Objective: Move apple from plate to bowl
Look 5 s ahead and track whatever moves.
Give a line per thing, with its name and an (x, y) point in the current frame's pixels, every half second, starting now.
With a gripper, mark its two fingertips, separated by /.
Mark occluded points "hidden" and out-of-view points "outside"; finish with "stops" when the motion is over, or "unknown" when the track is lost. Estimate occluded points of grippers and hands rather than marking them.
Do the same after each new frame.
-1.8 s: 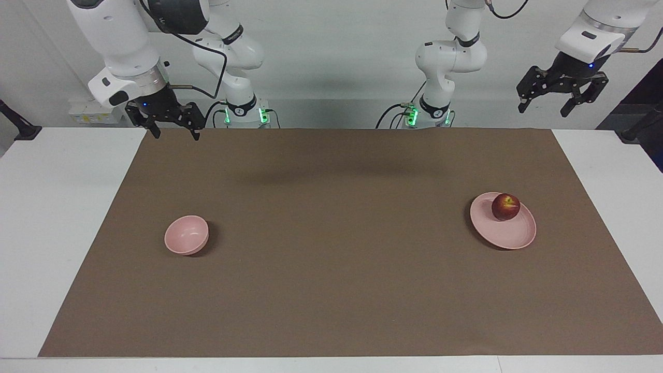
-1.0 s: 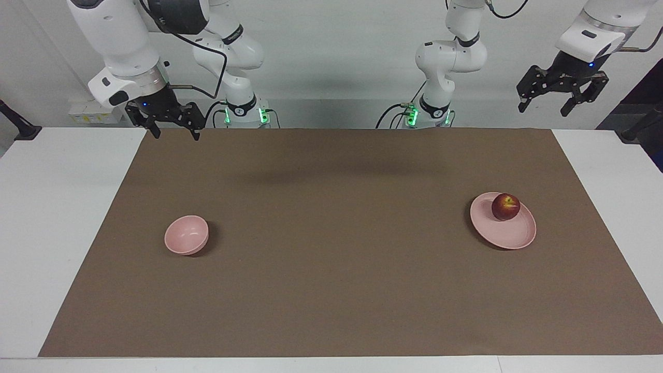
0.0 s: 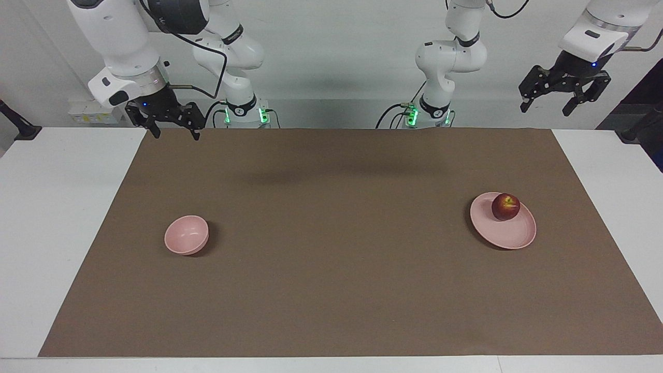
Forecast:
red apple: (506, 206) (506, 206) (506, 206) (506, 206) (506, 206) (506, 206) (506, 207) (499, 201) (459, 192) (400, 181) (357, 168)
robot's left gripper: (526, 110)/(565, 113) (526, 112)/(565, 115) (519, 139)/(556, 142) (514, 171)/(547, 174) (506, 193)/(536, 195) (498, 208)/(527, 210) (498, 211)/(521, 213) (491, 203)/(515, 206) (447, 193)/(470, 197) (388, 180)/(410, 185) (348, 165)/(368, 173)
robot's right gripper: (160, 135)/(196, 137) (160, 135)/(196, 137) (160, 135)/(196, 137) (160, 135)/(196, 137) (160, 135)/(196, 137) (159, 135)/(196, 137) (160, 135)/(196, 137) (160, 135)/(196, 137) (190, 135)/(220, 141) (241, 139)/(262, 152) (288, 154)/(299, 172)

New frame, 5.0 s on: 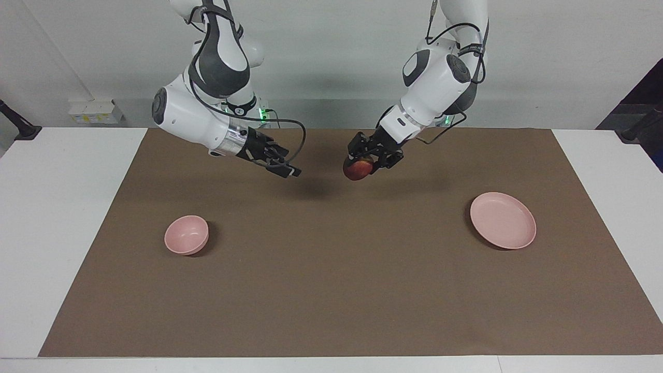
red apple: (357, 168) (346, 165) (340, 163) (340, 163) (340, 163) (337, 164) (329, 165) (320, 168) (288, 178) (235, 189) (194, 203)
robot's left gripper: (348, 165)/(368, 173) (338, 163)/(357, 170) (330, 160)/(350, 168) (330, 161)/(350, 168) (330, 162)/(349, 169) (324, 162)/(344, 170) (320, 153)/(345, 165) (346, 148)/(373, 159) (409, 164)/(440, 169) (461, 152)/(496, 157) (490, 131)/(529, 136)
robot's right gripper: (288, 154)/(299, 172) (304, 161)/(309, 183) (317, 159)/(320, 183) (330, 157)/(333, 181) (334, 154)/(338, 178) (335, 155)/(339, 174) (331, 158)/(335, 177) (317, 165)/(324, 181) (284, 177)/(295, 190) (232, 189)/(248, 198) (181, 201)/(200, 209)

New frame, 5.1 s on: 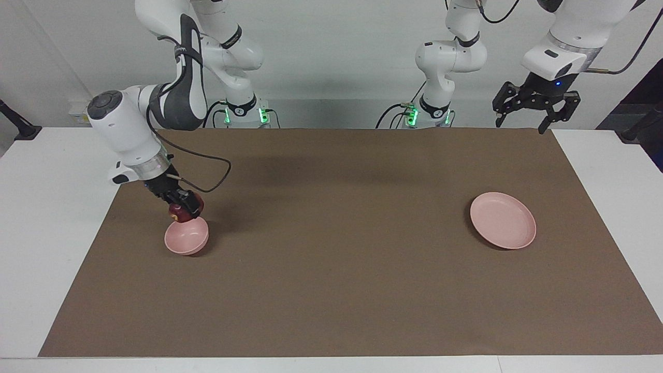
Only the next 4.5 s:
red apple: (186, 207) (185, 230) (183, 233) (189, 235) stops
robot's left gripper: (500, 125)/(540, 131) (513, 124)/(553, 130) stops
robot's right gripper: (177, 208)/(196, 216) (177, 228)/(195, 236) (173, 225)/(195, 235) (153, 222)/(184, 225) (149, 191)/(184, 192) (146, 144)/(183, 146) stops

